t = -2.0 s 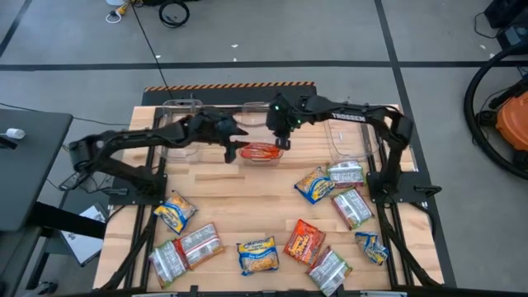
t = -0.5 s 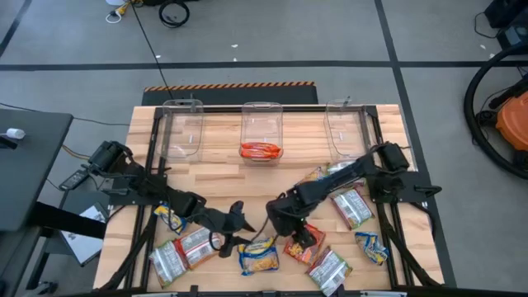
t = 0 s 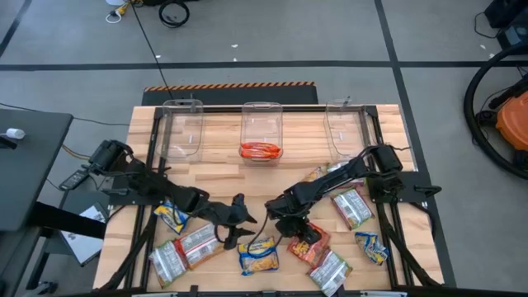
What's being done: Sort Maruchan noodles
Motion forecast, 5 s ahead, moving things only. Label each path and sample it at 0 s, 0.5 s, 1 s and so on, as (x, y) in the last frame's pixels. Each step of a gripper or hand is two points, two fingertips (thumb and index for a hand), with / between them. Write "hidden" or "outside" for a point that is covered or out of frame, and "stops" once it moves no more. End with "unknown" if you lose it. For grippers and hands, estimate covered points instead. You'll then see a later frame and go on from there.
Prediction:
red noodle packet: (309, 243) (302, 234) (275, 191) (259, 127) (260, 131) (261, 138) (261, 141) stops
robot's left gripper: (257, 223)/(256, 233) (255, 201)/(254, 213) (237, 182)/(239, 192) (235, 170)/(239, 179) (227, 161)/(232, 169) (228, 163)/(233, 172) (228, 163)/(233, 172) (228, 164)/(233, 173) (229, 170)/(233, 180) (209, 236)/(208, 246) (186, 259)/(188, 267)
robot's right gripper: (301, 241)/(295, 235) (296, 235)/(296, 234) (273, 174)/(273, 174) (262, 115)/(262, 115) (259, 124)/(260, 124) (260, 137)/(260, 137) (258, 145)/(258, 143) (258, 146)/(259, 140) (261, 144)/(262, 137) (273, 172)/(273, 164) (276, 189)/(276, 181)

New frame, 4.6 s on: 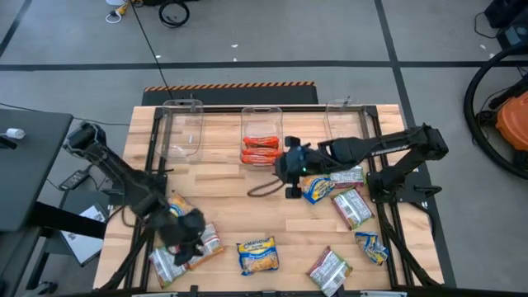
red noodle packet with white label: (200, 246) (200, 246) (202, 245) (208, 243) (214, 241) (222, 241) (240, 239) (238, 238) (227, 209) (229, 207) (241, 204)
blue and yellow noodle packet: (258, 256) (258, 256) (258, 256) (258, 256) (258, 256) (261, 256) (270, 256) stops
robot's left gripper: (204, 246)/(203, 256) (182, 262)/(183, 270) (184, 253)/(184, 261) (233, 242)/(230, 250) (180, 247)/(180, 255) (213, 251)/(211, 259) (256, 229)/(254, 238) (252, 217)/(250, 225) (227, 184)/(229, 191) (199, 191)/(202, 198) (216, 211)/(219, 218)
robot's right gripper: (273, 175)/(273, 167) (278, 194)/(278, 186) (280, 205)/(280, 197) (282, 211)/(282, 202) (283, 214)/(284, 205) (284, 215)/(284, 206) (286, 221)/(286, 212) (288, 222)/(288, 213) (289, 223)/(289, 215) (263, 237)/(262, 229) (254, 239)/(253, 231)

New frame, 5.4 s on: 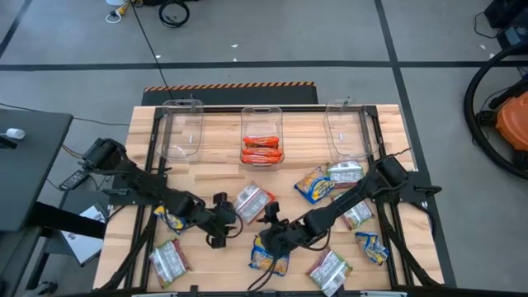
red noodle packet with white label: (252, 202) (251, 202) (252, 202) (251, 205) (249, 184) (249, 134) (259, 131) (263, 131) (263, 128) (264, 124) (263, 122)
robot's left gripper: (237, 218)/(237, 227) (233, 185)/(236, 193) (233, 189)/(236, 196) (234, 192)/(236, 199) (220, 185)/(222, 193) (217, 186)/(219, 194) (220, 182)/(222, 190) (233, 143)/(236, 151) (235, 129)/(238, 139) (242, 120)/(246, 131) (249, 111)/(252, 126)
robot's right gripper: (259, 232)/(257, 219) (266, 212)/(261, 201) (260, 210)/(254, 203) (254, 212)/(254, 211) (256, 190)/(256, 190) (256, 128)/(256, 128) (266, 120)/(266, 120) (262, 128)/(262, 128) (262, 126)/(262, 126) (263, 120)/(263, 120) (262, 119)/(262, 119)

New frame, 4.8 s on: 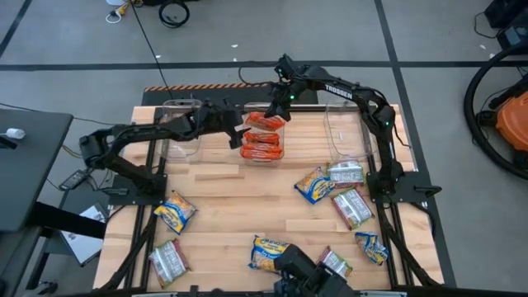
red noodle packet with white label: (265, 122) (261, 122) (259, 119) (258, 118) (259, 117) (260, 116) (262, 116) (264, 116) (269, 125) (268, 133) (270, 134)
hand on the right: outside outside outside (302, 292)/(309, 280) (297, 290)/(298, 274) (296, 288)/(296, 271) (297, 289)/(300, 274) (297, 291)/(302, 279) outside outside outside
robot's left gripper: (248, 113)/(252, 128) (254, 115)/(256, 129) (257, 118)/(258, 125) (257, 118)/(258, 125) (258, 117)/(259, 124) (260, 117)/(262, 123) (260, 115)/(262, 123) (235, 112)/(239, 123) (235, 129)/(239, 140) (247, 169)/(249, 180) (262, 163)/(266, 174)
robot's right gripper: (264, 117)/(264, 117) (260, 117)/(260, 116) (263, 115)/(262, 112) (265, 120)/(264, 113) (264, 122)/(263, 113) (264, 122)/(263, 110) (267, 120)/(267, 114) (271, 119)/(272, 113) (275, 136)/(276, 131) (271, 142)/(270, 137) (274, 144)/(274, 139)

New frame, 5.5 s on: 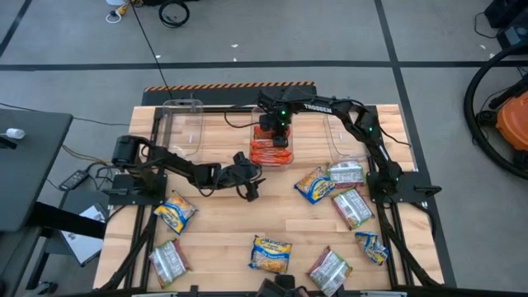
hand on the right: outside outside outside outside outside outside (329, 290)/(335, 276) (323, 287)/(326, 269) outside outside outside
robot's left gripper: (261, 166)/(266, 177) (260, 163)/(264, 174) (252, 162)/(257, 174) (233, 154)/(238, 164) (234, 149)/(239, 159) (238, 146)/(243, 157) (242, 152)/(246, 162) (244, 152)/(248, 163) (234, 167)/(238, 178) (228, 213)/(228, 226) (223, 224)/(223, 238)
robot's right gripper: (275, 145)/(274, 137) (274, 142)/(273, 133) (274, 140)/(273, 131) (270, 139)/(270, 130) (268, 143)/(268, 134) (273, 133)/(273, 124) (303, 125)/(305, 116) (289, 120)/(290, 111) (299, 132)/(301, 122) (309, 193)/(310, 184) (318, 196)/(320, 187)

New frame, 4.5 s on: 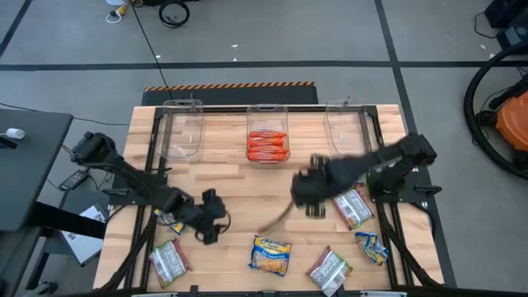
blue and yellow noodle packet: hidden (315, 186) hidden hidden (276, 205) (241, 196) (240, 195) (236, 190) (224, 169) (199, 117) (193, 117)
robot's left gripper: (228, 213)/(228, 226) (223, 224)/(223, 238) (223, 225)/(224, 239) (224, 224)/(225, 238) (228, 219)/(228, 233) (231, 208)/(232, 222) (239, 200)/(237, 211) (236, 204)/(236, 205) (216, 172)/(217, 173) (195, 111)/(196, 111) (188, 103)/(188, 102)
robot's right gripper: (309, 193)/(310, 184) (318, 196)/(320, 187) (299, 208)/(300, 200) (322, 238)/(323, 229) (294, 209)/(290, 203) (259, 200)/(259, 192) (271, 217)/(272, 201) (280, 216)/(280, 200) (289, 215)/(289, 200) (287, 215)/(286, 200) (296, 232)/(294, 217)

